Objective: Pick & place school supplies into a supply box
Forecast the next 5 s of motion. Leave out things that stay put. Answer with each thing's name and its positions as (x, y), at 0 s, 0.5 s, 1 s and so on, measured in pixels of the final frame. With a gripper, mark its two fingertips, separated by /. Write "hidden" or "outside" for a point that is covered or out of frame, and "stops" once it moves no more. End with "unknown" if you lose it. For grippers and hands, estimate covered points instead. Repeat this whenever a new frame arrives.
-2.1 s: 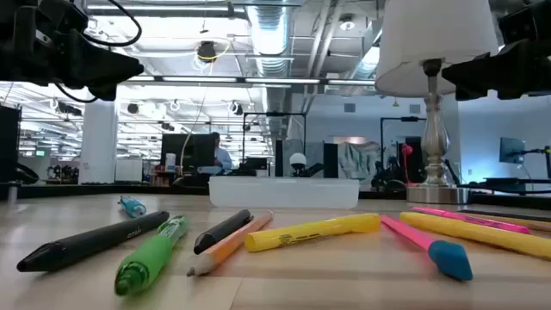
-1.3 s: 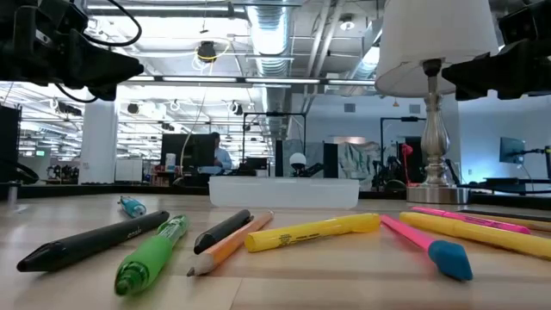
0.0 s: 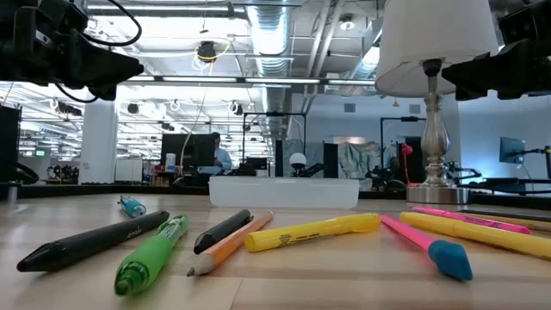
robot's left gripper: (142, 69)/(138, 66) (141, 68)/(137, 63) (138, 37)/(133, 31) (143, 29)/(139, 24) (148, 42)/(143, 37) (146, 16)/(138, 10) (147, 9)/(139, 4) (170, 74)/(168, 73) (167, 83)/(160, 85) (219, 4)/(217, 7) (220, 0)/(219, 2)
robot's right gripper: (448, 73)/(442, 75) (449, 73)/(442, 74) (449, 73)/(442, 74) (449, 38)/(443, 40) (450, 30)/(444, 34) (452, 19)/(446, 23) (453, 16)/(446, 19) (453, 13)/(447, 17) (454, 11)/(448, 13) outside outside

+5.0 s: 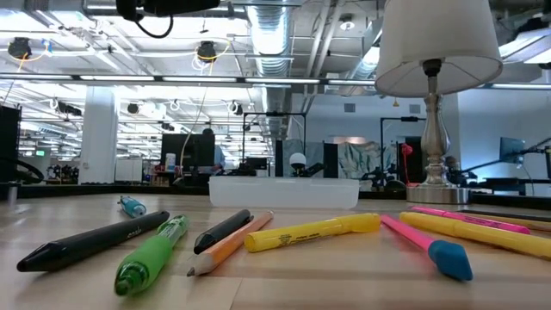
robot's left gripper: (220, 0)/(219, 2) (193, 7)/(187, 10) (152, 50)/(143, 54) (126, 85)/(114, 88) (103, 110)/(89, 112) (141, 184)/(130, 189) (143, 195)/(118, 203) (133, 206)/(107, 210) (133, 206)/(120, 209) (124, 208)/(111, 211) (114, 210)/(109, 211)
robot's right gripper: outside outside (322, 31)/(320, 32) (351, 73)/(351, 72) (373, 103)/(373, 101) (383, 91)/(382, 89) stops

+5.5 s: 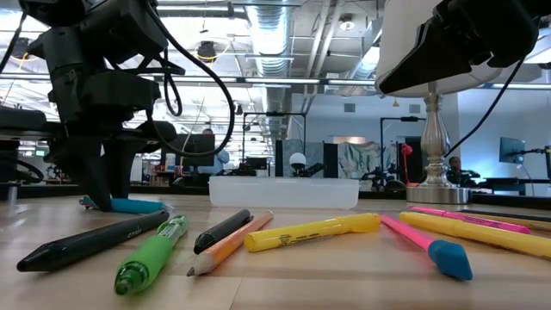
blue pen: (126, 206) (126, 206) (137, 184) (239, 125) (266, 145) (273, 190) (274, 199) stops
robot's left gripper: (116, 210)/(107, 211) (115, 210)/(108, 211) (128, 186)/(121, 187) (244, 120)/(243, 123) (263, 144)/(262, 145) (269, 156)/(267, 159) (255, 151)/(248, 157) (229, 158)/(215, 164) (231, 157)/(217, 162) (238, 138)/(225, 143) (237, 111)/(227, 114)
robot's right gripper: (381, 89)/(381, 88) (381, 89)/(381, 88) (381, 89)/(381, 88) (381, 89)/(381, 88) (380, 90)/(379, 89) (381, 92)/(380, 91) (406, 124)/(406, 126) (467, 145)/(469, 149) (510, 197)/(512, 198) (531, 227)/(534, 226) (528, 230)/(529, 229)

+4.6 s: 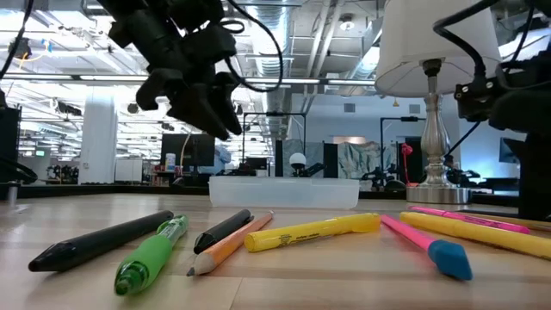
thin black pencil: (510, 215) (510, 215) (501, 214) (485, 209) (443, 167) (332, 132) (311, 158) (309, 176) (312, 190) (314, 201) (314, 201)
green pen: (152, 255) (152, 255) (152, 255) (152, 255) (152, 255) (152, 255) (152, 255) (152, 255) (152, 255) (155, 254) (166, 247)
translucent plastic supply box: (284, 192) (284, 192) (284, 192) (284, 192) (284, 192) (284, 192) (284, 192) (288, 192) (293, 193) stops
robot's left gripper: (240, 133)/(228, 138) (235, 107)/(226, 109) (227, 108)/(218, 109) (227, 108)/(218, 110) (224, 111)/(217, 115) (222, 113)/(215, 118) (213, 119)/(206, 124) (212, 120)/(206, 125) (195, 112)/(169, 109) (174, 165)/(122, 169) (169, 199)/(104, 205)
robot's right gripper: (534, 230)/(537, 229) (519, 228)/(519, 227) (486, 217)/(487, 217) (471, 211)/(472, 210) (416, 157)/(417, 156) (323, 130)/(324, 130) (298, 156)/(299, 156) (291, 166)/(293, 164) (310, 127)/(311, 125) (373, 98)/(373, 96) (393, 80)/(393, 78)

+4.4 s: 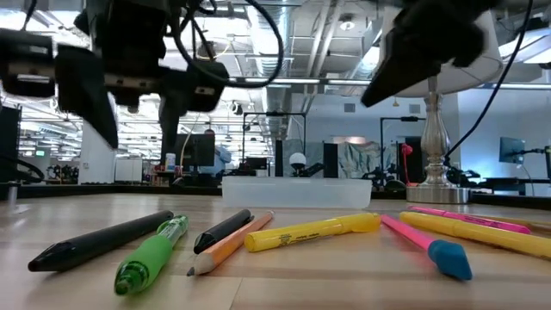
thick black stylus pen: (100, 242) (101, 242) (102, 242) (105, 242) (113, 242) (127, 235) (142, 227) (157, 219) (164, 213) (168, 208) (164, 204)
green pen: (152, 255) (163, 248) (175, 241) (182, 237) (177, 242) (186, 242) (198, 242) (210, 241) (211, 241) (207, 241) (207, 241)
black capped pen: (223, 232) (223, 232) (223, 232) (223, 232) (224, 232) (228, 232) (232, 232) (237, 232) stops
orange pencil: (230, 244) (230, 244) (231, 244) (232, 244) (232, 244) (238, 244) (246, 244) (254, 245) stops
yellow highlighter: (312, 232) (312, 232) (312, 232) (312, 232) (312, 232) (317, 233) (324, 234) (331, 236) stops
robot's left gripper: (171, 148)/(122, 149) (165, 194)/(102, 199) (159, 212)/(89, 219) (188, 230)/(127, 237) (170, 238)/(139, 241) (149, 255)/(139, 256) (137, 251)/(130, 250) (131, 242)/(125, 240) (143, 226)/(137, 226) (143, 219)/(138, 220) (136, 211)/(132, 212)
robot's right gripper: (363, 103)/(363, 101) (391, 81)/(391, 79) stops

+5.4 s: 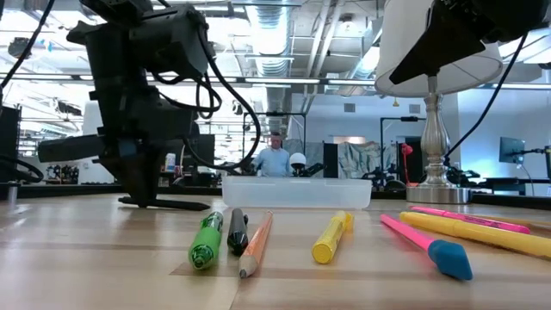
thick black stylus pen: (164, 204) (165, 183) (236, 139) (266, 136) (276, 143) (283, 190) (281, 201) stops
robot's left gripper: (137, 210)/(133, 211) (148, 184)/(146, 185) (225, 148)/(223, 149) (262, 139)/(261, 139) (268, 155)/(267, 156) (268, 154)/(266, 157) (260, 151)/(255, 156) (243, 156)/(236, 162) (241, 154)/(234, 160) (229, 155)/(222, 159) (213, 148)/(206, 152)
robot's right gripper: (393, 80)/(393, 79) (392, 80)/(393, 79) (392, 80)/(393, 79) (392, 80)/(393, 79) (396, 94)/(396, 92) (396, 96)/(397, 94) (445, 129)/(443, 131) (486, 177)/(488, 178) (490, 191)/(493, 192) (509, 205)/(510, 206) (522, 237)/(522, 235)

